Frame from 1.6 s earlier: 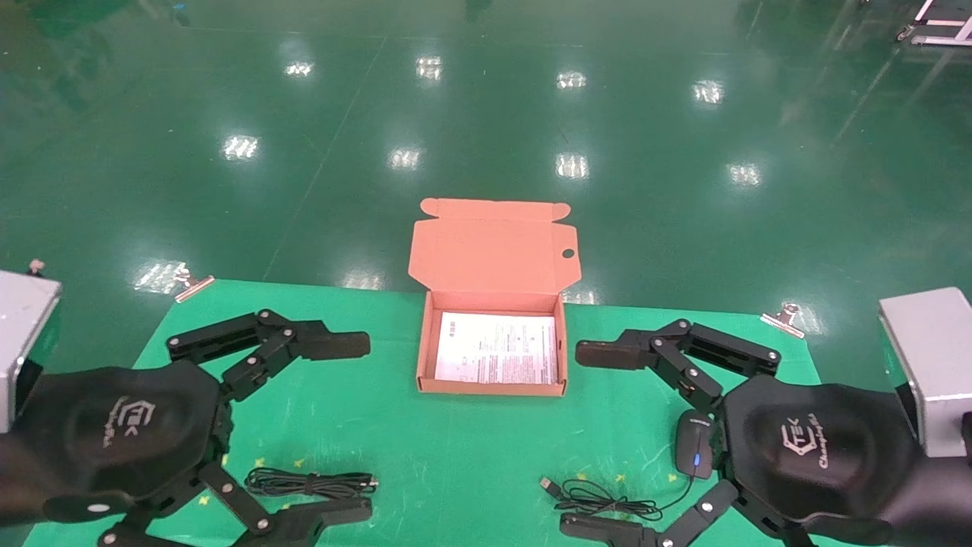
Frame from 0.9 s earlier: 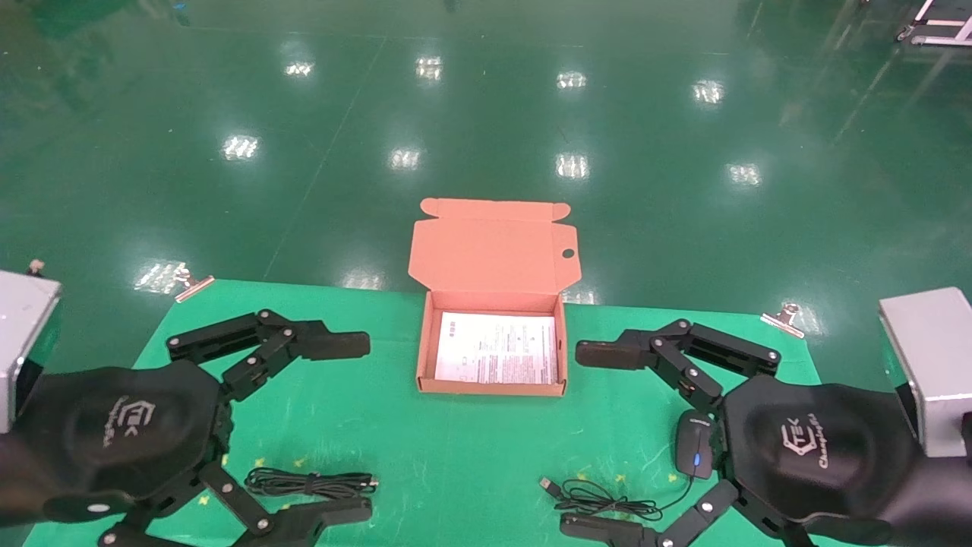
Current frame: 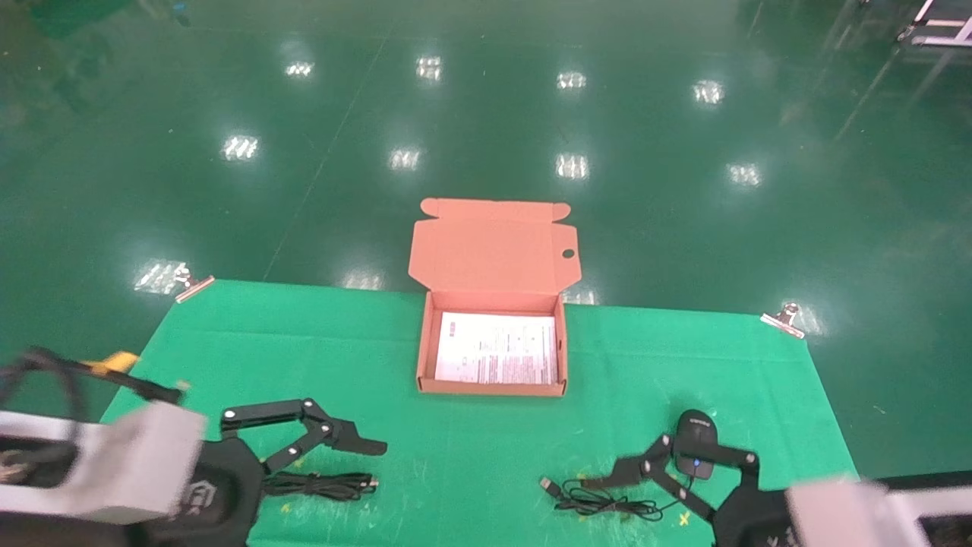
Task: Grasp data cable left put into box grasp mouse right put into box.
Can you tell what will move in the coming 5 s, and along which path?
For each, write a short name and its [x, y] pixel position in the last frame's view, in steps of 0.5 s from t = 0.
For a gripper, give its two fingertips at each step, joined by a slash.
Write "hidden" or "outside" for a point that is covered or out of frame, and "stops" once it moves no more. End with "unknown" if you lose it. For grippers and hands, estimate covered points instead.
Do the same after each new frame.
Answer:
bundled black data cable: [311, 485] [311, 485] [311, 485] [311, 485] [311, 485] [311, 485] [311, 485] [313, 480] [312, 442] [305, 362] [296, 305]
black wired mouse: [694, 444] [694, 444] [694, 444] [694, 444] [694, 444] [694, 444] [694, 444] [694, 444] [686, 428] [664, 387] [634, 354]
robot's left gripper: outside/[378, 460] outside/[344, 478] [294, 520]/[318, 451] [305, 516]/[312, 454] [303, 510]/[311, 450] [294, 511]/[301, 452] [295, 508]/[301, 453] [299, 501]/[303, 463] [302, 489]/[304, 474] [294, 426]/[295, 418] [307, 278]/[307, 271]
robot's right gripper: outside/[595, 496] outside/[652, 531] outside/[674, 495] outside/[648, 484] [647, 541]/[622, 477] [644, 536]/[621, 475] [643, 533]/[622, 477] [637, 524]/[622, 488] [630, 511]/[625, 498] [640, 429]/[639, 424] [590, 238]/[590, 234]

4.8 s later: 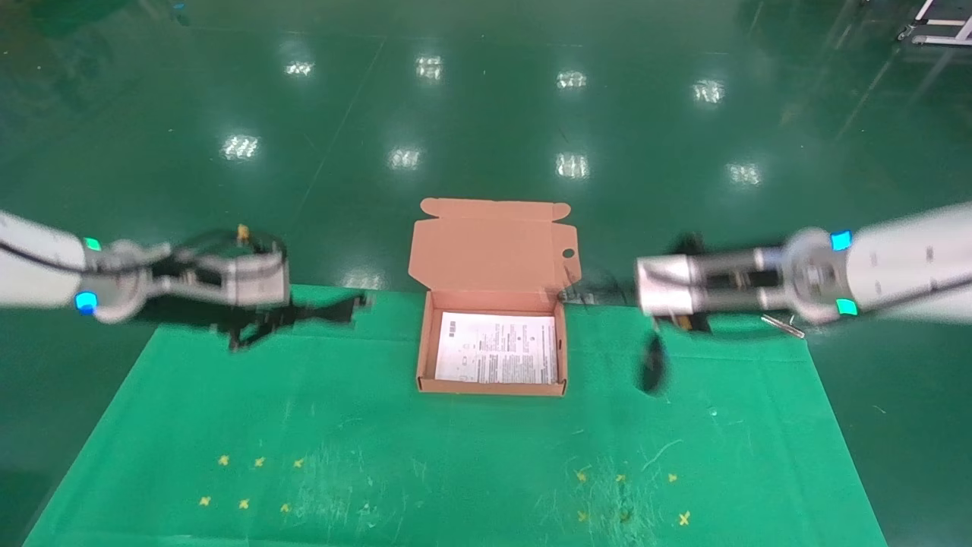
bundled black data cable: [301, 315] [290, 290] [279, 265] [269, 240] [258, 240] [258, 241] [276, 255] [357, 290] [448, 316] [481, 327] [480, 332]
black wired mouse: [652, 363] [606, 340] [561, 318] [516, 295] [475, 310] [478, 344] [487, 365] [496, 365] stops
robot's left gripper: [298, 335]/[298, 328] [314, 226]/[313, 219] [298, 224]/[297, 216] [256, 249]/[255, 242] [240, 254]/[240, 247] [240, 254]/[239, 247] [256, 264]/[255, 257] [340, 300]/[340, 293] [435, 326]/[436, 320] [472, 335]/[472, 328] [475, 337]/[475, 328]
robot's right gripper: [625, 313]/[625, 309] [543, 167]/[543, 164] [521, 167]/[521, 163] [499, 219]/[499, 216] [465, 264]/[465, 260] [488, 308]/[488, 305] [504, 322]/[504, 318] [547, 314]/[550, 297] [611, 312]/[618, 271] [628, 324]/[638, 265] [628, 325]/[639, 264]

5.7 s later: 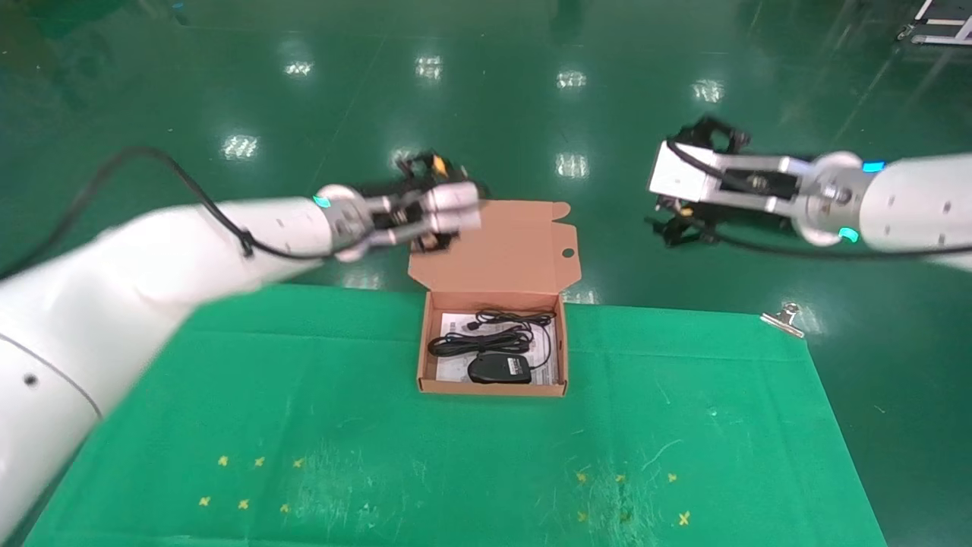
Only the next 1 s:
robot's left gripper: [460, 249]/[458, 214] [451, 258]/[438, 207] [457, 304]/[433, 248]
robot's right gripper: [645, 238]/[662, 175] [639, 258]/[657, 196] [595, 333]/[617, 272]

